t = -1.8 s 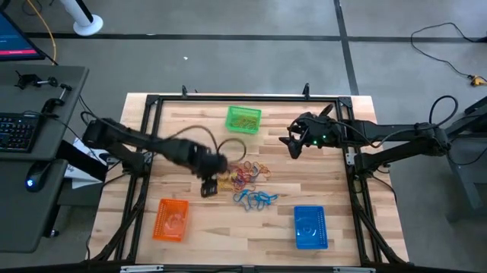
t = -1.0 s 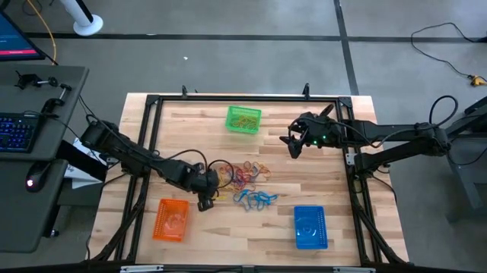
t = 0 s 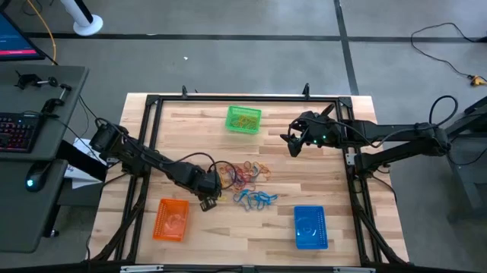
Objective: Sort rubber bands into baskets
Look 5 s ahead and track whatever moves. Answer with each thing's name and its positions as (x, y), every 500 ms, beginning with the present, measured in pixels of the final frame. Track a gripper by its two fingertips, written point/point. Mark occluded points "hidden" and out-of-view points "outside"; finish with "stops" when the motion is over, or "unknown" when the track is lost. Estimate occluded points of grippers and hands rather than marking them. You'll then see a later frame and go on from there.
yellow rubber band: (223, 184) (223, 184) hidden hidden hidden hidden hidden hidden hidden (245, 121) (244, 122)
robot's left gripper: (207, 191)/(208, 193) (210, 190)/(210, 190) (207, 185)/(208, 188) (206, 187)/(207, 190) (206, 186)/(206, 186) (198, 173)/(198, 173) (203, 142)/(203, 142) (236, 104)/(236, 104) (243, 108)/(243, 108) (239, 104)/(242, 109) (231, 150)/(233, 158)

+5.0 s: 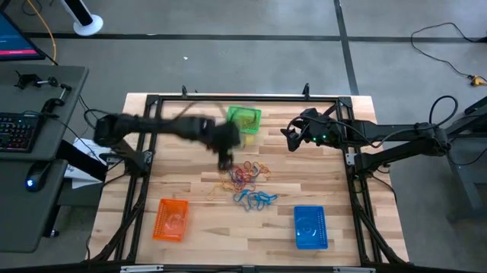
robot's left gripper: (231, 150)/(233, 158) (206, 191)/(208, 200) (208, 187)/(210, 196) (205, 188)/(207, 193) (202, 187)/(202, 187) (201, 164)/(201, 164) (223, 133)/(223, 133) (242, 113)/(242, 113) (243, 113)/(243, 113) (243, 115)/(243, 115) (241, 110)/(243, 115)
robot's right gripper: (281, 130)/(290, 123) (282, 130)/(291, 123) (279, 132)/(288, 126) (278, 133)/(288, 126) (278, 133)/(288, 126) (278, 132)/(288, 126) (270, 130)/(279, 123) (266, 126)/(274, 120) stops

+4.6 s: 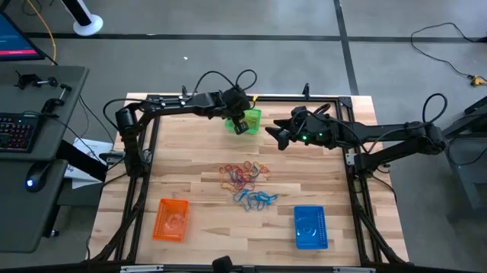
robot's left gripper: (244, 114)/(244, 114) (240, 110)/(243, 117) (236, 146)/(237, 149) (219, 170)/(219, 170) (219, 176)/(216, 183) (223, 177)/(217, 183) (224, 179)/(218, 183) (220, 181)/(220, 181) (214, 168)/(214, 168) (244, 117)/(244, 117) (245, 110)/(245, 110)
robot's right gripper: (266, 128)/(273, 122) (266, 128)/(273, 123) (272, 141)/(280, 134) (273, 138)/(281, 131) stops

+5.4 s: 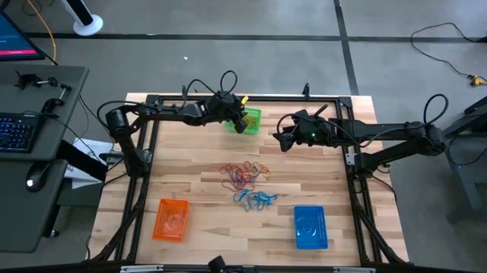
yellow rubber band: (262, 170) (262, 170) (262, 170) (262, 170) (262, 170) (262, 170) (262, 170) hidden hidden hidden (243, 122)
robot's left gripper: (245, 110)/(247, 113) (236, 129)/(240, 135) (227, 159)/(228, 163) (223, 152)/(225, 156) (223, 152)/(225, 156) (223, 152)/(225, 156) (222, 153)/(224, 157) (222, 153)/(224, 157) (226, 146)/(225, 149) (216, 135)/(215, 138) (214, 127)/(214, 131)
robot's right gripper: (273, 135)/(282, 130) (272, 137)/(281, 132) (263, 166)/(268, 156) (260, 170)/(264, 159) (259, 164)/(262, 157) (259, 166)/(261, 160) (260, 166)/(260, 163) (261, 149)/(261, 149) (255, 114)/(255, 114) (243, 112)/(243, 112) (244, 114)/(250, 107)

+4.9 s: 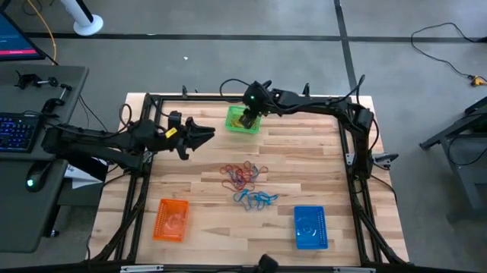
blue-grey rubber band: (251, 169) (251, 169) (251, 169) hidden hidden (266, 171) (268, 171) (269, 172) (269, 172) (269, 172) hidden
red rubber band: (258, 169) (258, 169) hidden hidden hidden (275, 164) hidden hidden (307, 220) (306, 225) (306, 227)
robot's right gripper: (243, 113)/(247, 109) (268, 156)/(269, 145) (263, 172)/(261, 162) (264, 175)/(261, 166) (264, 174)/(264, 174) (274, 164)/(274, 164) (289, 166)/(289, 166) (316, 210)/(316, 210) (312, 216)/(312, 216) (304, 216)/(302, 204) (273, 181)/(268, 169)

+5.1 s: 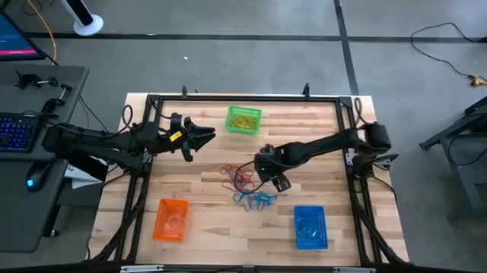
blue-grey rubber band: hidden hidden hidden hidden hidden hidden (261, 179) (259, 181) hidden hidden (221, 176)
orange basket: (171, 220) (171, 220) (171, 220) (171, 220) (171, 220) (171, 220) (182, 217) stops
robot's left gripper: (215, 130)/(215, 134) (215, 143)/(215, 148) (178, 168)/(180, 171) (144, 202)/(144, 202) (150, 217)/(150, 217) (153, 223)/(153, 223) (167, 223)/(167, 223) (159, 226)/(159, 226) (170, 203)/(170, 203) (162, 189)/(162, 189) (156, 167)/(156, 167)
robot's right gripper: (271, 179)/(266, 168) (272, 179)/(269, 172) (272, 178)/(272, 178) (271, 177)/(271, 177) (271, 177)/(271, 177) (271, 177)/(271, 177) (265, 172)/(265, 172) (261, 173)/(260, 173) (270, 186)/(263, 175) (270, 183)/(270, 182) (233, 178)/(233, 178)

